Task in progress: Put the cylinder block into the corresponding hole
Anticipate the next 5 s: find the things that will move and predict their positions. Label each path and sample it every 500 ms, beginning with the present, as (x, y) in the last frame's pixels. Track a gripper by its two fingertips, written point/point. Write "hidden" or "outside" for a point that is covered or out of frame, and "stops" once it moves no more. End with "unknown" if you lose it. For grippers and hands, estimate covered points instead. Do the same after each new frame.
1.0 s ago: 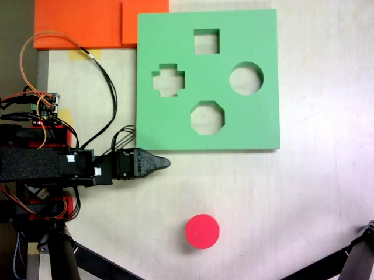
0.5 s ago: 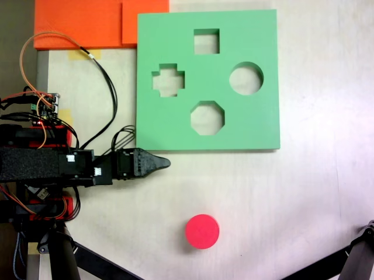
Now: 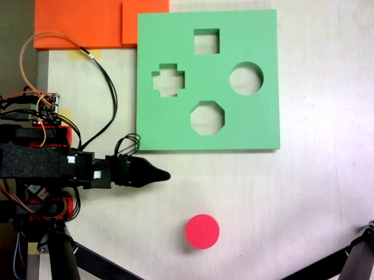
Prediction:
red cylinder block: (202, 232) (202, 232) (202, 232) (202, 232) (205, 232) (210, 233) (218, 198) (227, 153) (234, 119) (240, 100) (246, 82)
black robot gripper: (169, 175)/(169, 177) (173, 173)/(159, 215) (177, 185)/(148, 233) (199, 202)/(166, 247) (213, 212)/(185, 253) (225, 220)/(203, 257) (232, 182)/(219, 222) (237, 134)/(235, 178) (241, 98)/(247, 143) (245, 79)/(254, 121) (248, 61)/(261, 100)

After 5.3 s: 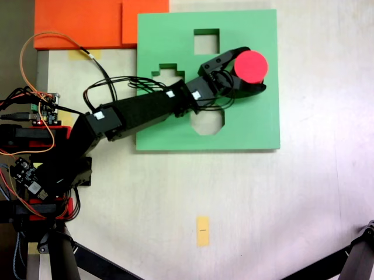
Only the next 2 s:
black robot gripper: (250, 50)/(265, 87) (242, 65)/(254, 111) (215, 110)/(219, 132) (189, 147)/(189, 148) (170, 166)/(170, 167)

